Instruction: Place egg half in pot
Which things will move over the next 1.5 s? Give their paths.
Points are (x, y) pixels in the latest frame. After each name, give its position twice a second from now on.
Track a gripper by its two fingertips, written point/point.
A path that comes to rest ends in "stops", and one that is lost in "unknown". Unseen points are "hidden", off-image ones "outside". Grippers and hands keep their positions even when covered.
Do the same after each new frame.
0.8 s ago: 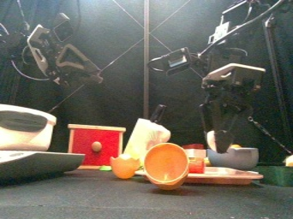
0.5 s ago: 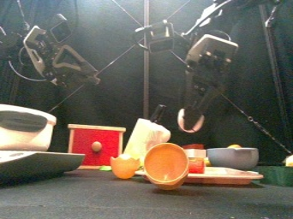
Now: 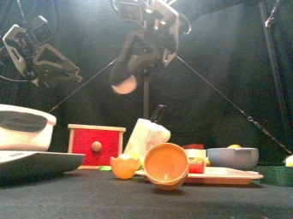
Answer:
white egg half: (124, 84) (52, 84) (42, 102) (38, 111)
left gripper: (81, 78)/(79, 81) (76, 85)/(74, 88) stops
right gripper: (114, 84)/(128, 87) (36, 82)/(54, 89) (25, 102)/(46, 108) (19, 106)/(46, 112)

